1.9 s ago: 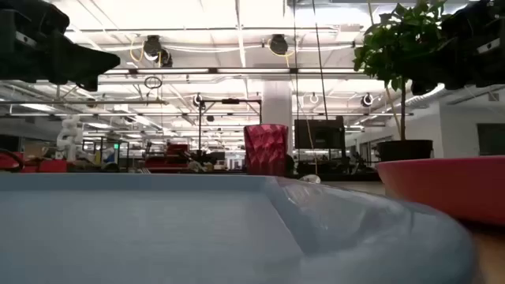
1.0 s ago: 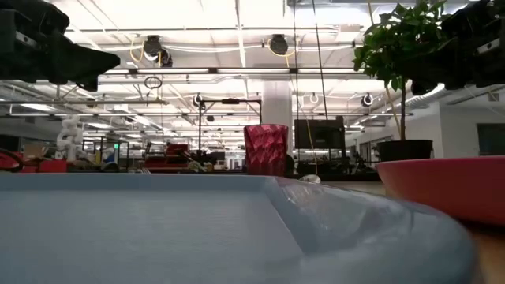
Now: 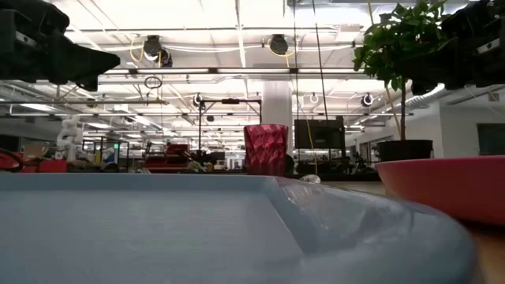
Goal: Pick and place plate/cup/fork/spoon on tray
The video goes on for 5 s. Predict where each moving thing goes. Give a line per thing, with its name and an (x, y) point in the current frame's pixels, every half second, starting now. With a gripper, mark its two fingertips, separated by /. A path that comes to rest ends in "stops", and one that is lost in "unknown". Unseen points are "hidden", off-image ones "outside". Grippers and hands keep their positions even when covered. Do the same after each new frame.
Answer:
robot's left gripper: (119, 61)/(117, 60) (119, 61)/(117, 60) (119, 60)/(117, 59) (120, 50)/(118, 48) outside outside outside (261, 68)/(260, 68) (259, 108)/(252, 109) (260, 121)/(251, 123) (261, 127)/(257, 128)

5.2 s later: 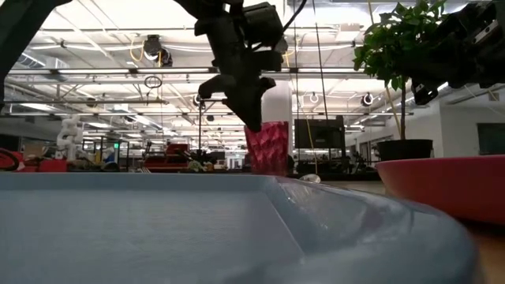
pink faceted cup: (267, 148) (220, 108) (173, 67) (84, 42) (38, 40) (9, 62) (6, 117) (5, 138) stops
robot's left gripper: (255, 129)/(254, 129) (243, 108)/(242, 109) (186, 33)/(186, 33) outside outside outside outside outside outside outside outside
robot's right gripper: (395, 70)/(395, 70) (395, 71)/(395, 71) (395, 66)/(395, 66) (394, 55)/(394, 55) (396, 34)/(396, 34) (397, 30)/(397, 30) (397, 30)/(397, 30) (397, 30)/(397, 30) (397, 28)/(397, 28) (406, 11)/(404, 13) (422, 58)/(407, 71)

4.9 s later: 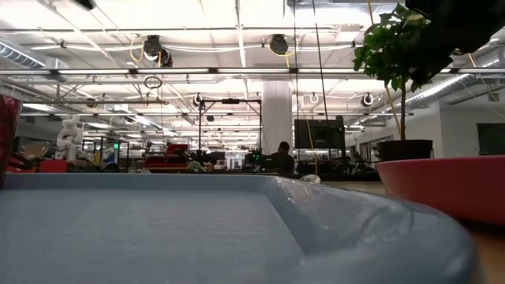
pink plate: (469, 189) (469, 189) (469, 189) (472, 189) (473, 165) (431, 50) (365, 13) (241, 30) (77, 81) (50, 131) (46, 154)
robot's left gripper: (97, 6)/outside outside outside (156, 0)/outside (156, 0)/outside (158, 3)/outside (158, 3)/outside (162, 5)/(163, 2) (161, 1)/outside (161, 0)/outside outside
robot's right gripper: (413, 42)/(401, 55) (443, 100)/(422, 109) (445, 145)/(423, 148) (453, 161)/(439, 162) (447, 151)/(447, 151) (380, 62)/(380, 62) (308, 12)/(308, 12) (230, 51)/(230, 51) (152, 72)/(152, 72) (115, 96)/(115, 96) (117, 115)/(117, 115)

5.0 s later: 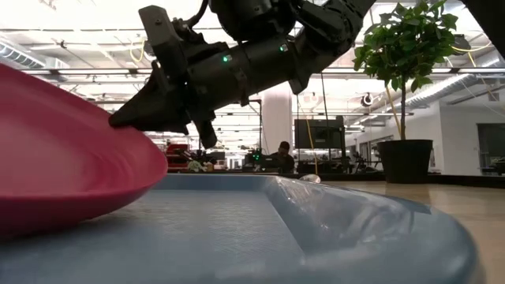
pink plate: (46, 154) (49, 159) (51, 166) (56, 178) (59, 182) (59, 182) (59, 182) (53, 182) (47, 181) (45, 181) (38, 181)
robot's right gripper: (117, 115)/(117, 115) (122, 119)/(123, 120) (122, 128)/(123, 129) (122, 142)/(123, 142) (113, 122)/(124, 131) (180, 122)/(179, 126) (185, 123)/(185, 123) (169, 143)/(169, 143) (161, 120)/(161, 120) (169, 145)/(169, 145) (156, 147)/(156, 147)

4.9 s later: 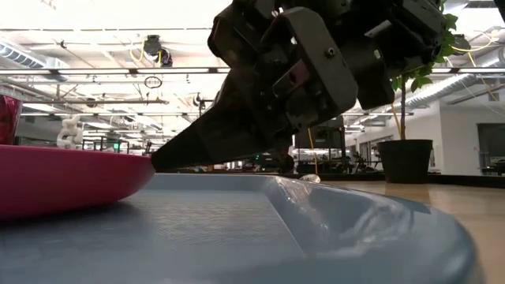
robot's left gripper: outside outside outside outside outside outside outside outside outside (173, 8)/(175, 7) (170, 21)/(172, 20)
robot's right gripper: (157, 151)/(157, 151) (182, 122)/(182, 122) (199, 122)/(199, 122) (181, 144)/(189, 145) (183, 162)/(195, 162) (189, 172)/(202, 170) (196, 187)/(204, 185) (197, 185)/(202, 185) (204, 174)/(208, 173) (209, 179)/(213, 178) (213, 161)/(217, 161)

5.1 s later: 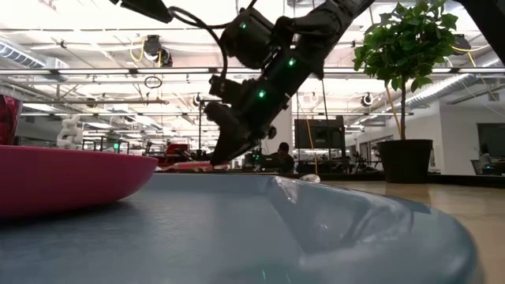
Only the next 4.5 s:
fork with pink handle: (188, 166) (202, 141) (239, 111) (278, 95) (289, 46) (295, 33) (299, 23) (304, 19) (305, 28) (299, 32)
robot's left gripper: (169, 21)/(172, 20) (168, 22)/(171, 22) (170, 23)/(173, 20) (204, 46)/(204, 39) (277, 60)/(293, 42) (293, 35)/(311, 13) (295, 25)/outside (300, 17)/(306, 7) (314, 9)/(316, 5) (314, 22)/(315, 18)
robot's right gripper: (213, 157)/(217, 156) (230, 130)/(233, 130) (270, 104)/(274, 104) (304, 93)/(309, 92) (317, 49)/(322, 49) (327, 28)/(333, 29) (326, 28)/(331, 29) (326, 28)/(331, 29) (313, 47)/(319, 49) (303, 51)/(312, 55)

